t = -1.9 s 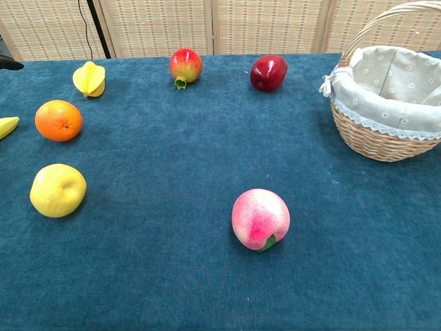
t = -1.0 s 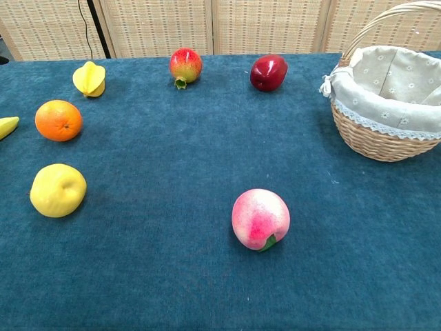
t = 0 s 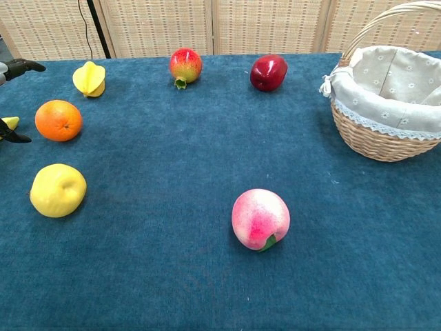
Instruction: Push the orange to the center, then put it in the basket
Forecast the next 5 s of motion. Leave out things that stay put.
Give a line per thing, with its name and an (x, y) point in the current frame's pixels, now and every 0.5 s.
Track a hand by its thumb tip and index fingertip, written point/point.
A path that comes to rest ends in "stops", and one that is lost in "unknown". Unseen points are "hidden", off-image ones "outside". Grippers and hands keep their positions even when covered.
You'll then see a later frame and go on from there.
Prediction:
orange: (59, 121) (59, 121) (58, 121) (58, 117) (119, 110) (188, 120) (227, 136) (239, 142) (238, 135) stops
left robot hand: (31, 141)/(45, 69) (47, 148)/(57, 85) (62, 151)/(72, 106) (67, 142)/(72, 101) (125, 137)/(136, 95) (189, 149)/(205, 102) (225, 165)/(243, 117) (229, 180)/(258, 113) (213, 162)/(246, 84) (142, 123)/(171, 33) (50, 129)/(73, 34)

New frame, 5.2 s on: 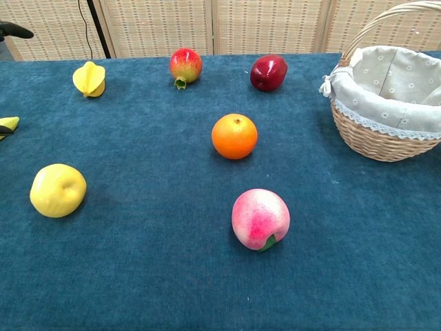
orange: (234, 137) (234, 137) (234, 137) (234, 137) (234, 137) (234, 137) (240, 137) (260, 114) (287, 75) (331, 57) (378, 53)
right robot hand: outside (440, 137)/(410, 34) (360, 147)/(302, 46) (284, 162)/(231, 78) (242, 166)/(198, 96) (226, 170)/(194, 112) (222, 166)/(208, 129) (237, 141)/(232, 112) (262, 105)/(256, 74) (302, 88)/(297, 56) (346, 87)/(341, 54)

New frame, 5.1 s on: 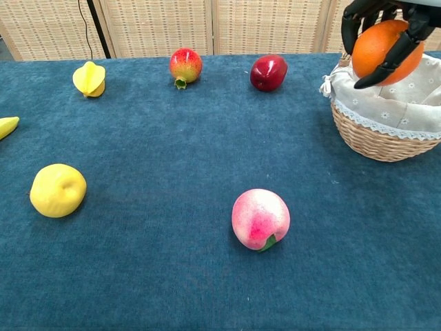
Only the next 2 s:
orange: (388, 53) (425, 53) (438, 50) (417, 95) (386, 108)
right robot hand: (355, 87)/(349, 54) (391, 88)/(387, 54) (423, 73)/(420, 34) (440, 81)/(419, 30) outside

